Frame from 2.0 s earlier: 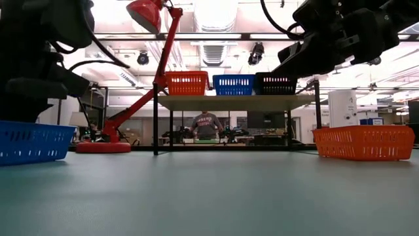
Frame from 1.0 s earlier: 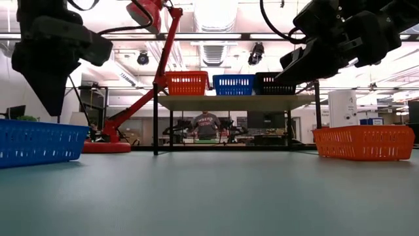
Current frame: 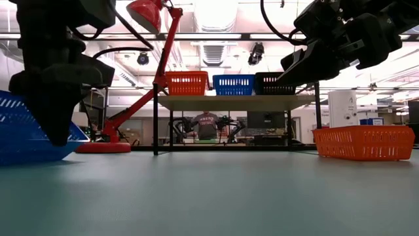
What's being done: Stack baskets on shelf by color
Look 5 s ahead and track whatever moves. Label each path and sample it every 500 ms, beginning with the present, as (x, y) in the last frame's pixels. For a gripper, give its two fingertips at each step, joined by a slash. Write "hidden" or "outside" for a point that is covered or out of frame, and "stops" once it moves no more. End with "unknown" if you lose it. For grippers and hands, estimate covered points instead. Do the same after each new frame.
blue plastic basket: (36, 131) (34, 143) (34, 143) (47, 136) (80, 117) (123, 89) (139, 78) (150, 72) (166, 69) (189, 69) (221, 60)
robot's left gripper: (62, 144)/(64, 144) (73, 109)/(73, 108) (48, 119)/(53, 120) (45, 136)/(48, 139) (76, 106)/(76, 106) (124, 58)/(124, 58) (125, 59)/(125, 59) (130, 49)/(130, 49) (150, 45)/(137, 40) (163, 9)/(148, 7) outside
robot's right gripper: (277, 80)/(277, 80) (277, 80)/(277, 80) (277, 81)/(277, 81) (277, 81)/(277, 81) (282, 66)/(281, 67) outside/(239, 1) (197, 21)/(179, 32) (193, 26)/(175, 34) (187, 32)/(187, 33) (215, 66)/(215, 66) (233, 37)/(233, 37)

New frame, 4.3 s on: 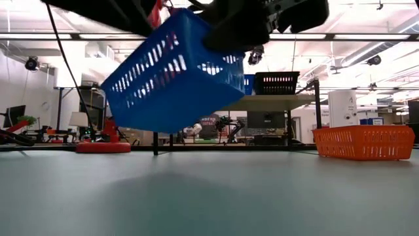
blue plastic basket: (175, 72) (208, 64) (223, 35) (228, 28) (231, 59) (231, 66) (230, 72) (230, 76) (231, 81) stops
robot's left gripper: (155, 29)/(134, 22) outside outside stops
robot's right gripper: (204, 44)/(204, 44) (230, 56)/(230, 56) outside (218, 10)/(218, 10) (222, 51)/(222, 51) (222, 56)/(222, 56) (221, 62)/(221, 62) (221, 66)/(221, 66) (223, 67)/(223, 67) (227, 31)/(224, 34) (260, 33)/(259, 33)

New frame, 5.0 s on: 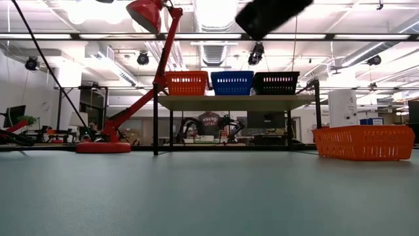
orange plastic basket: (364, 142) (364, 142) (364, 142) (364, 142) (364, 142) (361, 137) (357, 130) (323, 102) (270, 52) (235, 16) (216, 12)
robot's right gripper: (260, 33)/(259, 33) (312, 96)/(312, 96) (381, 102)/(372, 103) (406, 115)/(390, 117) (397, 124)/(383, 123) (389, 142)/(382, 141) (365, 119)/(365, 119) (339, 84)/(339, 84) (274, 24)/(274, 24) outside outside

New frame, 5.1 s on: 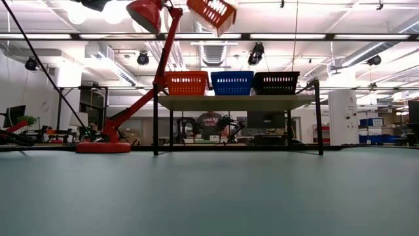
orange plastic basket: (211, 13) (196, 35) (196, 52) (197, 52) (195, 55) (190, 66) (188, 79) stops
robot's left gripper: outside outside outside outside outside outside outside outside outside outside (182, 2)/outside
robot's right gripper: (208, 2)/(208, 2) (193, 27)/(193, 27) (192, 45)/(192, 45) (193, 46)/(193, 46) (191, 51)/(191, 51) (189, 51)/(191, 51) (189, 45)/(192, 45) (211, 40)/(211, 40) (248, 57)/(248, 57) (256, 59)/(256, 59) (294, 60)/(294, 60)

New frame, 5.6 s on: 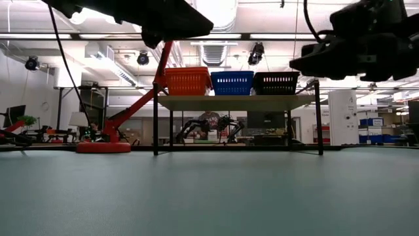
blue plastic basket: hidden hidden hidden hidden hidden hidden hidden hidden (60, 38) (193, 11) (225, 16)
robot's left gripper: (210, 25)/(212, 21) (199, 64)/(199, 63) (203, 69)/(203, 69) (118, 47)/(118, 47) outside outside outside outside outside outside outside
robot's right gripper: (290, 61)/(290, 61) (300, 55)/(300, 55) (301, 66)/(301, 66) (301, 67)/(301, 67) (302, 70)/(302, 70) (303, 70)/(303, 70) (304, 70)/(304, 70) stops

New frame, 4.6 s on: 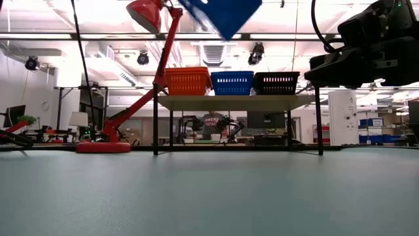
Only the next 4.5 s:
blue plastic basket: (220, 5) (226, 18) (231, 31) (230, 50) (229, 57) (229, 64) (230, 71) (231, 79) stops
robot's left gripper: outside outside (233, 24)/(233, 24) (232, 45)/(232, 45) (230, 49)/(230, 49) (231, 47)/(233, 49) (238, 38)/(240, 39) (252, 26)/(248, 26) outside outside
robot's right gripper: (305, 73)/(305, 73) (305, 74)/(305, 74) (305, 74)/(305, 74) (305, 74)/(305, 74) (305, 74)/(305, 74) (305, 74)/(305, 74) (306, 77)/(306, 77) (305, 84)/(305, 84) (281, 50)/(281, 50) (245, 57)/(245, 57)

